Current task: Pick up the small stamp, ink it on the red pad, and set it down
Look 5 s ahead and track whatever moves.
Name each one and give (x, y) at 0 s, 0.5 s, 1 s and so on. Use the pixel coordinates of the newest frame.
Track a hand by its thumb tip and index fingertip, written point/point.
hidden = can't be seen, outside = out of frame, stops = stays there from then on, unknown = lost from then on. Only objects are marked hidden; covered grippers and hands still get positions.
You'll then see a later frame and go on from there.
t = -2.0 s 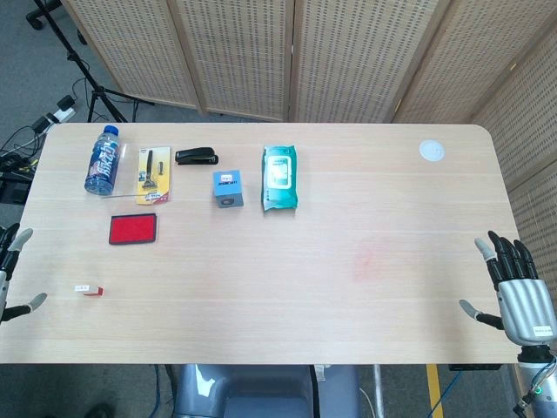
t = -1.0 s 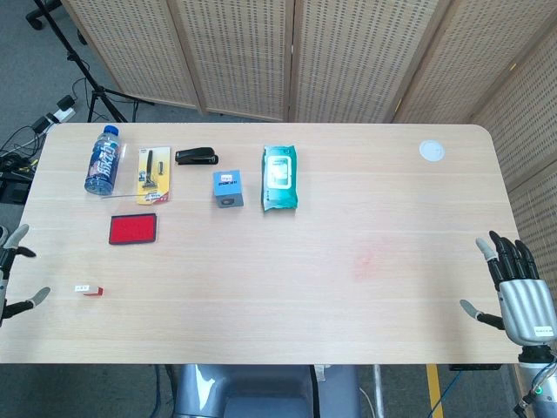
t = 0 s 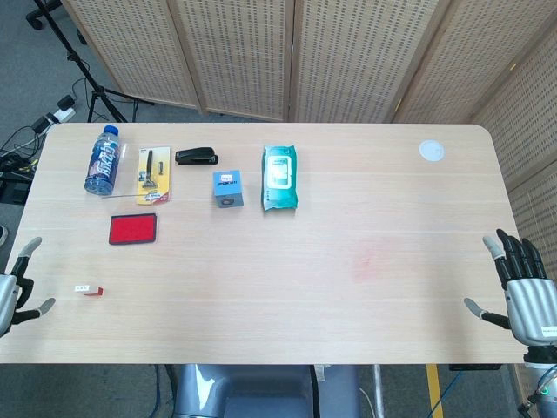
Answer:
small white and red stamp: (89, 290) (89, 290) (89, 290) (89, 290) (89, 290) (89, 290) (89, 290) (89, 288) (91, 243) (110, 225) (113, 222)
left robot hand: (55, 299)/(41, 238) (62, 303)/(62, 267) (66, 298)/(71, 278) (76, 298)/(81, 281) (81, 296)/(84, 282) (83, 295)/(86, 284) (83, 292)/(86, 283) (82, 289)/(86, 281) (83, 246)/(87, 238) (104, 226)/(109, 219) (109, 224)/(112, 217)

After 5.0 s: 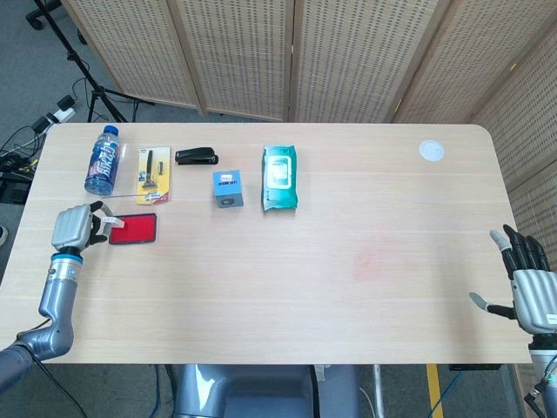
small white and red stamp: (113, 222) (121, 226) (125, 226) (126, 226) (126, 226) (126, 227) (125, 229) (124, 235) (117, 251) (122, 261) (123, 264)
left robot hand: (109, 224)/(112, 217) (117, 227)/(120, 219) (122, 228)/(125, 220) (122, 229)/(126, 220) (123, 228)/(126, 220) (123, 229)/(127, 221) (122, 232)/(126, 223) (120, 237)/(124, 228) (112, 253)/(117, 245) (117, 263)/(123, 255) (117, 266)/(124, 258)

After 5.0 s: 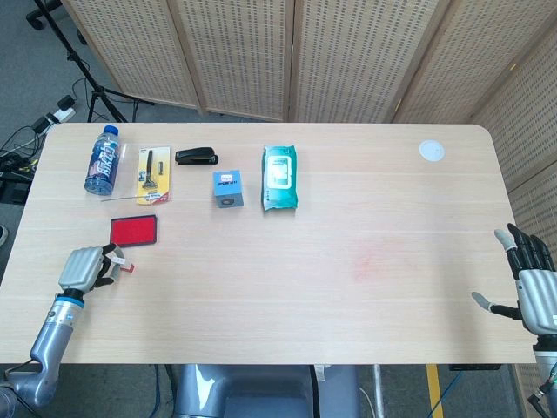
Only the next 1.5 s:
left robot hand: (117, 266)/(124, 258) (119, 270)/(122, 259) (120, 275)/(119, 257) (114, 269)/(113, 243)

